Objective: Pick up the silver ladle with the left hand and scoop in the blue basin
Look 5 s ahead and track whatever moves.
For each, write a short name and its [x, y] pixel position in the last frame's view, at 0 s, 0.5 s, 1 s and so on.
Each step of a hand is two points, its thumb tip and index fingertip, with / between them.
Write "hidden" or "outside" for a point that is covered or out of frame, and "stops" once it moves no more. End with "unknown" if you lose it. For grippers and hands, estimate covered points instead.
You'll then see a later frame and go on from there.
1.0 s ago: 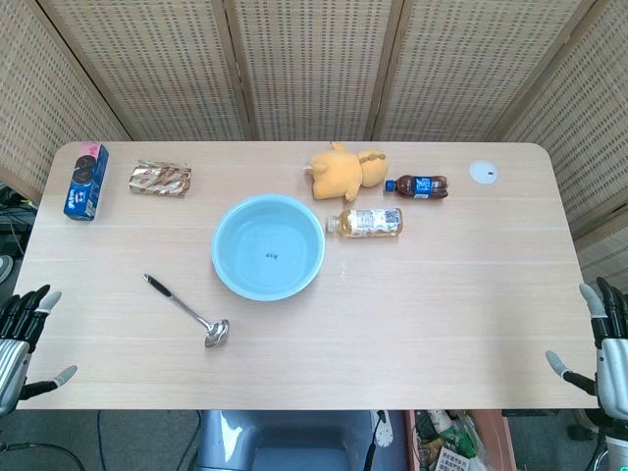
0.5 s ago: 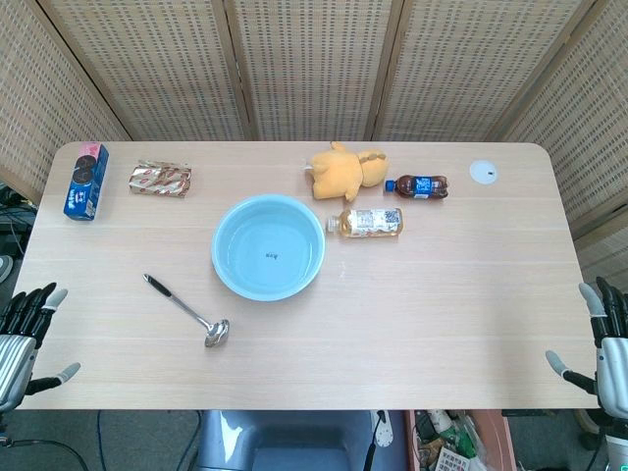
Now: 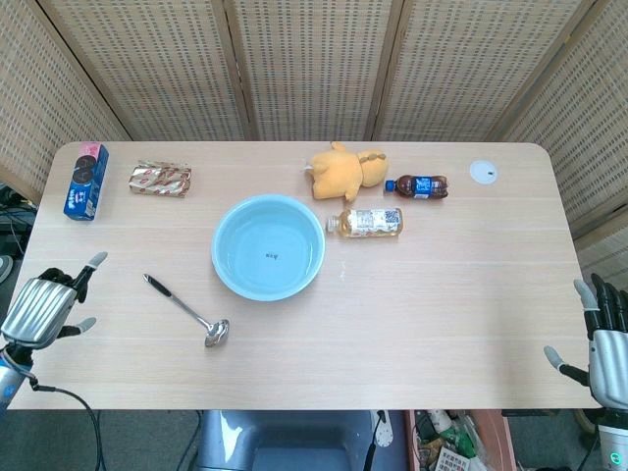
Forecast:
silver ladle with black handle: [191, 312] [191, 312] [191, 312] [191, 312] [191, 312] [191, 312] [192, 312] [198, 309] [210, 292] [226, 261] [240, 241]
left robot hand: [94, 320]/[106, 254] [132, 293]/[157, 253] [149, 294]/[162, 275] [156, 292]/[166, 279] [162, 295]/[171, 284] [166, 296]/[173, 288] [164, 294]/[171, 287] [167, 290]/[172, 283] [176, 275]/[180, 267] [186, 247]/[189, 238] [201, 231]/[204, 222]
right robot hand: [546, 347]/[576, 281] [548, 341]/[577, 276] [554, 340]/[586, 275] [553, 339]/[585, 274] [555, 339]/[586, 274] [556, 340]/[588, 274] [556, 340]/[589, 275] [556, 340]/[590, 274] [559, 340]/[594, 274] [563, 339]/[600, 273] [571, 336]/[611, 271]

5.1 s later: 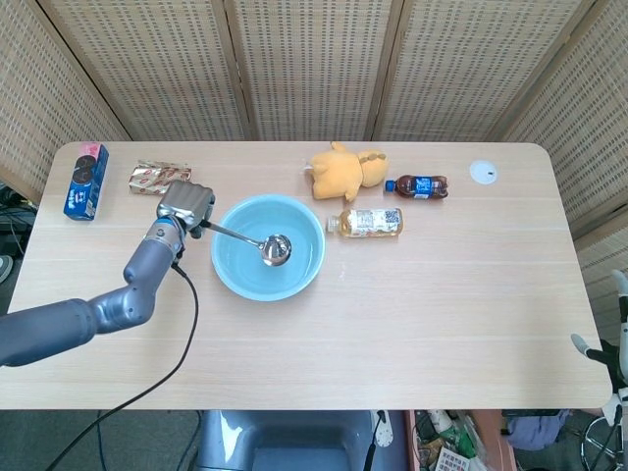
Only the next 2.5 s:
silver ladle with black handle: [242, 237] [247, 243] [249, 247] [252, 245] [256, 240] [255, 238]
left robot hand: [204, 228]/[207, 219] [213, 234]/[217, 225] [217, 237]/[221, 228] [220, 236]/[224, 227] [221, 233]/[225, 223] [218, 230]/[221, 220]

